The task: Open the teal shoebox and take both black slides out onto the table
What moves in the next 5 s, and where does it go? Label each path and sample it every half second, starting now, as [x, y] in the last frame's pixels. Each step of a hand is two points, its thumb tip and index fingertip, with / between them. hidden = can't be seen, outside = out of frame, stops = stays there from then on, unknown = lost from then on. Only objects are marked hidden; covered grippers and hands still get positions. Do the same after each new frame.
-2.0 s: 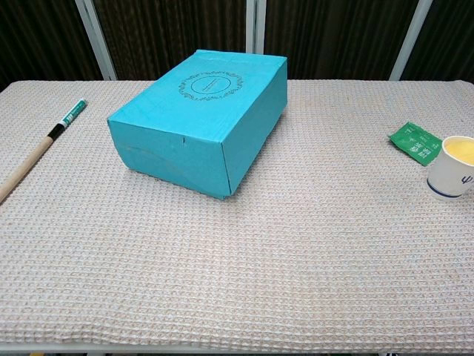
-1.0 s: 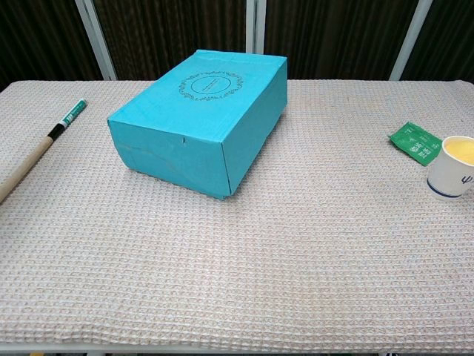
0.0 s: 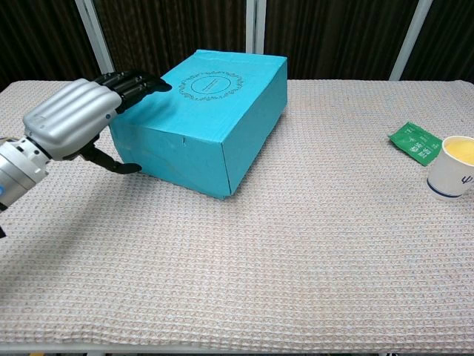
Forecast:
teal shoebox: [200, 121] [202, 120] [201, 118] [201, 111] [203, 101] [191, 96] [177, 93] [169, 93] [174, 106] [178, 114] [178, 114]
black slide sandal: hidden hidden hidden hidden [232, 120] [237, 117] [217, 118] [206, 118] [203, 118] stops
black slide sandal: hidden hidden hidden hidden [203, 117] [203, 114] [185, 114] [179, 114] [176, 114] stops
five-fingered robot hand: [140, 168]/[171, 88] [149, 153]/[174, 95] [151, 141]/[168, 101] [149, 127]/[156, 86] [144, 104]/[146, 75] [110, 61]/[120, 84] [77, 37]/[85, 87] [61, 38]/[64, 90] [64, 82]/[53, 87] [100, 94]/[95, 66] [155, 89]/[161, 56]

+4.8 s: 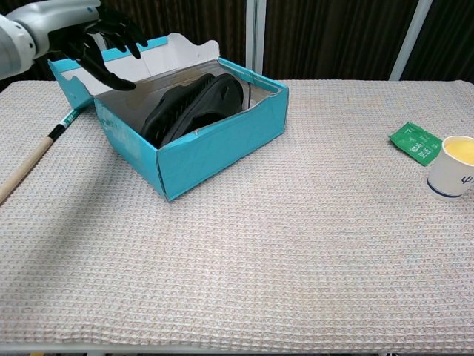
black slide sandal: [201, 119] [201, 119] [201, 119] [201, 119] [201, 119] [196, 119] [191, 117] [189, 116] [186, 115] [184, 109] [182, 73]
five-fingered robot hand: [135, 87]/[139, 57] [184, 92]/[192, 55] [217, 102]/[227, 55] [222, 115]/[234, 58] [215, 121]/[231, 65] [197, 128]/[225, 69] [189, 124]/[221, 60] [185, 127]/[209, 68] [185, 116]/[211, 68] [183, 97]/[208, 59] [178, 55]/[197, 20]

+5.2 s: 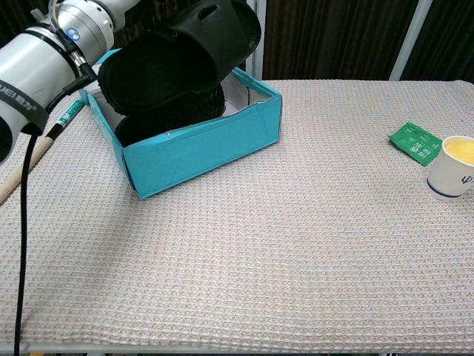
black slide sandal: [181, 56] [204, 77] [241, 187] [265, 180] [227, 220] [226, 225] stops
five-fingered robot hand: [175, 36]/[192, 1] [202, 50]/[241, 0] [242, 161]/[306, 113] [252, 150]/[275, 103] [220, 191]/[256, 120] [192, 182]/[234, 109] [179, 117]/[197, 62] [171, 111]/[181, 65] [167, 121]/[173, 76] [170, 125]/[178, 90] [176, 115]/[177, 80]

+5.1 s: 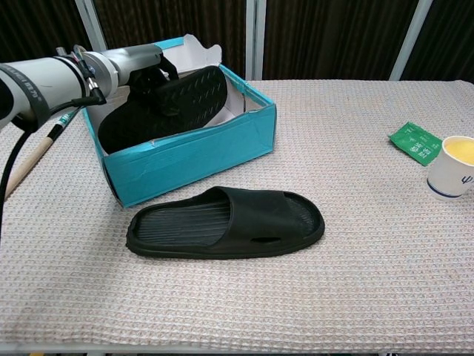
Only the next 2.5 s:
black slide sandal: [162, 111] [181, 75] [245, 62] [286, 123] [290, 147] [292, 146]
five-fingered robot hand: [177, 113]/[177, 79] [194, 70]/[193, 33] [257, 56]/[255, 12] [300, 111]/[315, 50] [211, 73]/[214, 12] outside

